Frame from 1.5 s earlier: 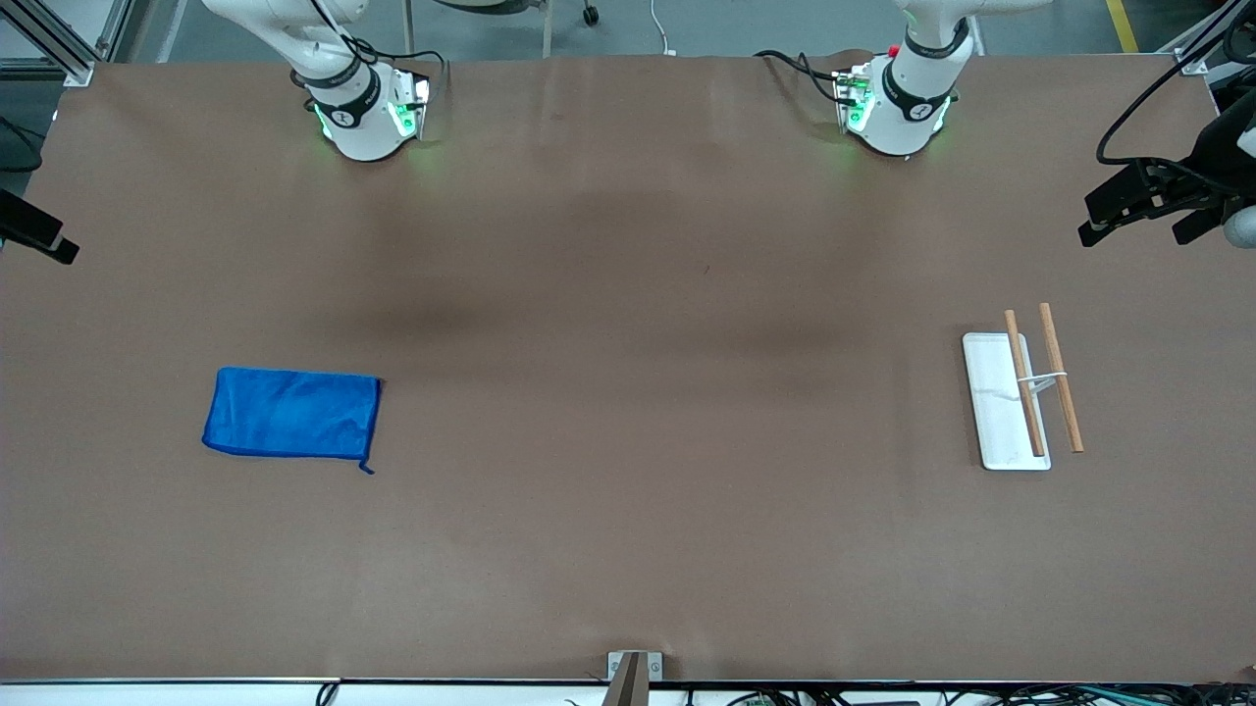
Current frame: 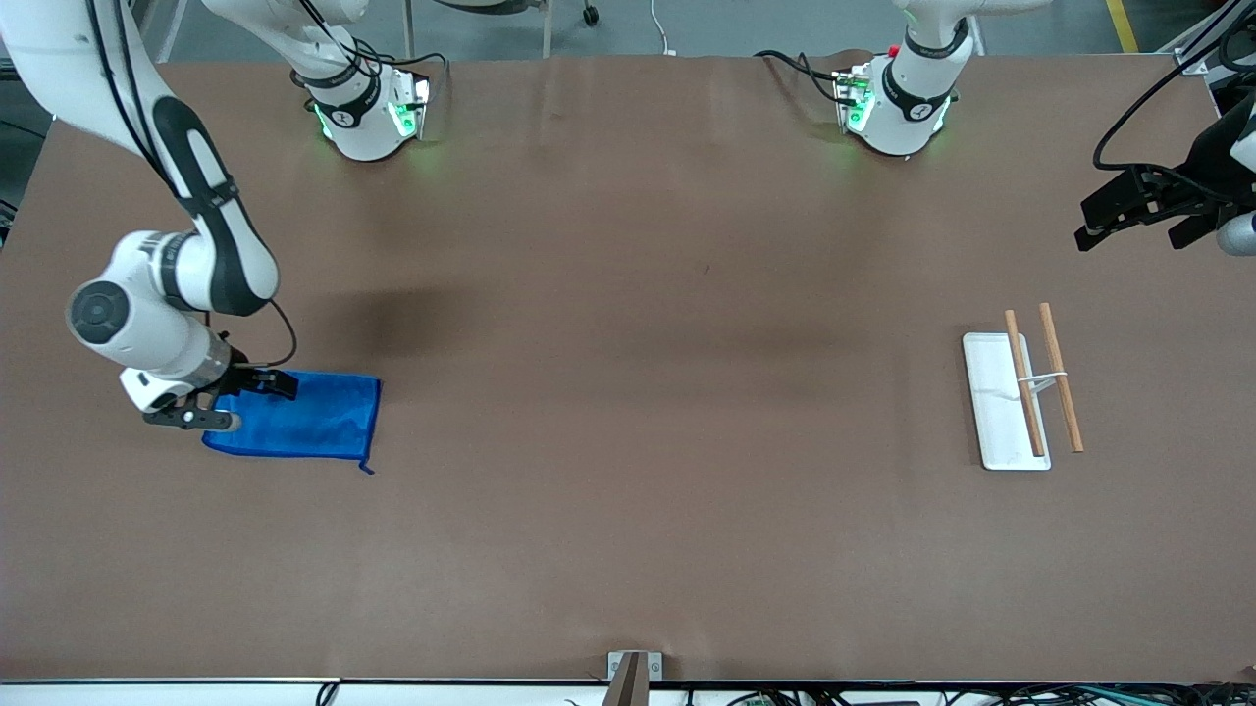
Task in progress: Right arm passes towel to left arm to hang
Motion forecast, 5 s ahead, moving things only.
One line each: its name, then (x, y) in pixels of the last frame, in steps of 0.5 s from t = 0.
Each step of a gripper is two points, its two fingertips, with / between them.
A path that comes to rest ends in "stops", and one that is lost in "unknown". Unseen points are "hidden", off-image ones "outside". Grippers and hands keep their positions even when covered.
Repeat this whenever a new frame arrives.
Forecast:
blue towel: (292, 414) (293, 413) (294, 410) (305, 402) (319, 391) (472, 356) (574, 310) (649, 262) (702, 237) (723, 240) (731, 241)
robot's left gripper: (1082, 243)/(1167, 241) (1073, 247)/(1157, 246) (1073, 246)/(1158, 246) (1067, 247)/(1153, 247) (1064, 246)/(1150, 248) (1053, 246)/(1139, 251) (984, 251)/(1055, 261) (916, 245)/(958, 263) (878, 237)/(890, 254) (834, 230)/(828, 249) (754, 257)/(749, 271)
robot's right gripper: (238, 390)/(288, 394) (246, 407)/(292, 408) (266, 407)/(276, 407) (240, 394)/(248, 394) (287, 377)/(295, 376) (462, 342)/(469, 339) (593, 293)/(598, 289) (664, 241)/(666, 237) (705, 217)/(707, 214) (722, 231)/(724, 228) (728, 226)/(730, 224)

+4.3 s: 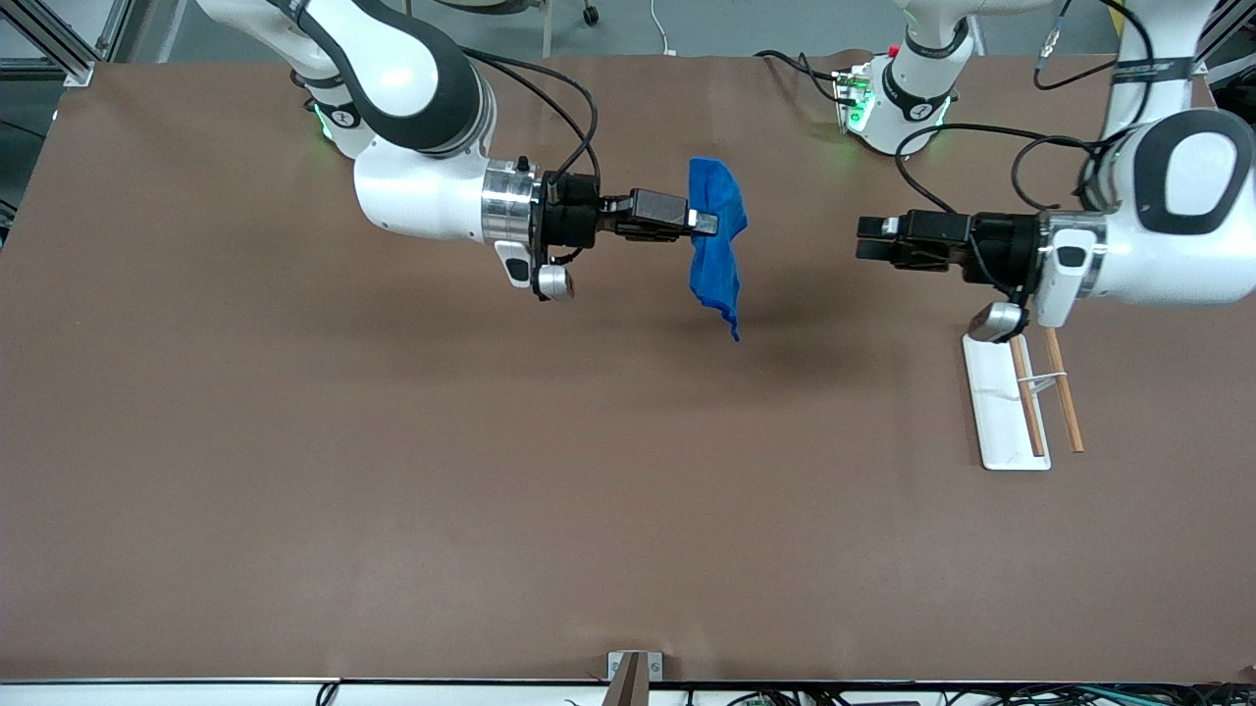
blue towel: (716, 239) (732, 241) (730, 241) (733, 243) (734, 243) (720, 296) (759, 330) (838, 356) (986, 374) (1046, 379) (1032, 380)
robot's left gripper: (858, 227)/(857, 247) (777, 251)/(773, 267) (760, 271)/(747, 284) (755, 282)/(748, 290) (754, 290)/(754, 290) (757, 290)/(757, 291) (771, 294)/(771, 294) (881, 325)/(881, 325) (1073, 346)/(1074, 346) (1176, 348)/(1176, 348) (1173, 356)/(1184, 352)
robot's right gripper: (716, 226)/(718, 224) (728, 227)/(730, 225) (729, 226)/(730, 224) (729, 226)/(731, 224) (729, 227)/(730, 224) (718, 240)/(721, 235) (625, 320)/(644, 304) (467, 396)/(509, 391) (205, 394)/(260, 407) (44, 291)/(107, 313) outside/(65, 248)

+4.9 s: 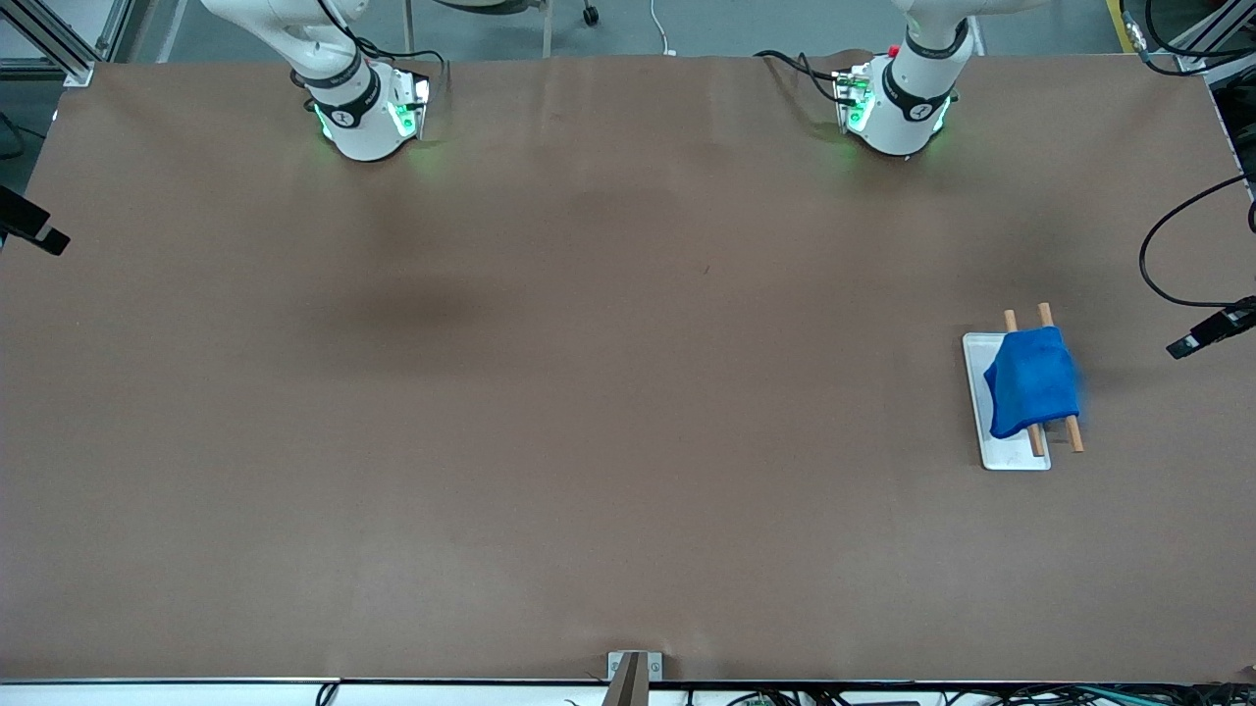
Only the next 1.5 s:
robot's left gripper: (1173, 355)/(1179, 353) (1198, 339)/(1248, 340) (1155, 290)/(1233, 288) (1159, 254)/(1249, 253)

